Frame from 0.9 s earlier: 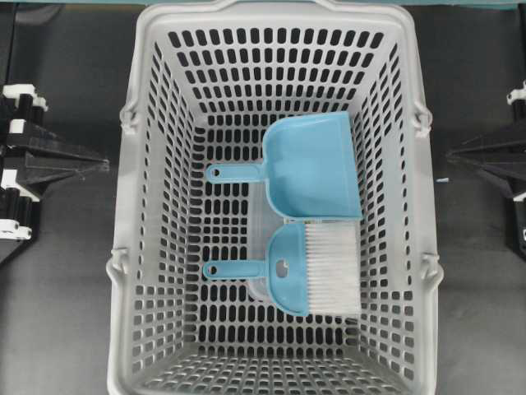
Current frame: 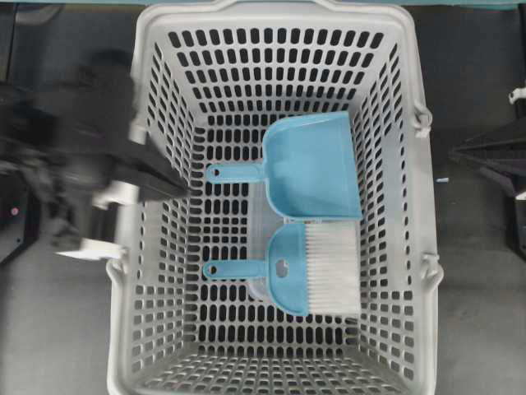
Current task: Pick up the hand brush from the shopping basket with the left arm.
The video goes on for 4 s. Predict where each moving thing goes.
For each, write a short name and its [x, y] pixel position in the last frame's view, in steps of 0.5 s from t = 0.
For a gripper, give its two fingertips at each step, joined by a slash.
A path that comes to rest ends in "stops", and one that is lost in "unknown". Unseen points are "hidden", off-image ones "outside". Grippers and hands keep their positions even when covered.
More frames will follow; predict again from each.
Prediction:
blue hand brush with white bristles: [294, 269] [294, 269] [294, 269] [294, 269] [294, 269] [294, 270] [291, 273] [304, 262] [302, 222]
robot's left gripper: [192, 191]/[191, 198] [240, 231]/[240, 238] [246, 222]/[245, 285] [241, 237]/[238, 296] [240, 241]/[237, 297] [239, 255]/[238, 285] [238, 263]/[235, 283] [250, 258]/[248, 281] [233, 211]/[231, 237]

